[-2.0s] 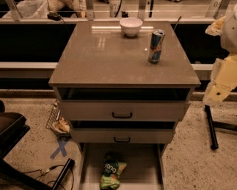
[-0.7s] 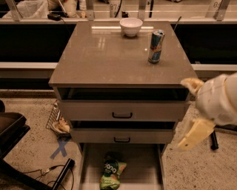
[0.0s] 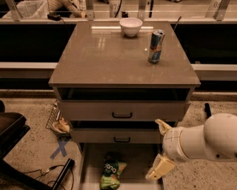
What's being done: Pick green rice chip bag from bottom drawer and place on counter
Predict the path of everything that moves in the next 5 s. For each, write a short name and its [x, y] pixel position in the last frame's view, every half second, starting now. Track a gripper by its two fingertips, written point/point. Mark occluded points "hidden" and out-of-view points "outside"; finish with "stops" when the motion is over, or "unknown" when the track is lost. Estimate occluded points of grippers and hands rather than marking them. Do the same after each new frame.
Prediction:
robot gripper with yellow fingers: [147, 178]/[156, 121] [138, 183]/[147, 127] [125, 189]/[134, 142] [118, 189]/[128, 156] [117, 189]/[126, 165] [115, 189]/[125, 163] [114, 189]/[125, 157] [113, 184]/[126, 152] [113, 183]/[125, 153] [112, 184]/[123, 155] [110, 185]/[121, 160]

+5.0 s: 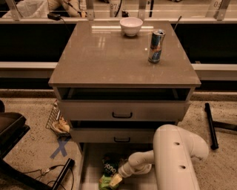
green rice chip bag: [111, 174] [110, 175] [109, 176] [109, 177] [112, 174] [115, 172] [123, 165] [125, 162] [128, 159] [121, 151] [115, 142]
robot gripper with yellow fingers: [110, 185]/[121, 160] [110, 185]/[118, 165] [110, 185]/[115, 169] [111, 184]/[114, 172] [115, 181]/[117, 170] [118, 177]/[120, 168] [126, 170]/[128, 161] [129, 166]/[130, 157] [131, 162]/[133, 154] [125, 155]/[127, 146] [119, 147]/[120, 139]

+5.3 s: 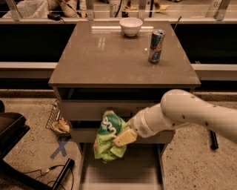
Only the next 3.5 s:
green rice chip bag: [110, 137] [111, 113] [108, 93] [103, 77] [97, 60] [95, 47] [96, 42] [98, 42]
robot gripper with yellow fingers: [114, 142]/[116, 134] [115, 119]/[117, 111] [111, 99]/[113, 91] [105, 80]/[107, 72] [98, 61]/[101, 54] [98, 49]/[100, 42] [98, 44]/[101, 38] [100, 44]/[102, 37]

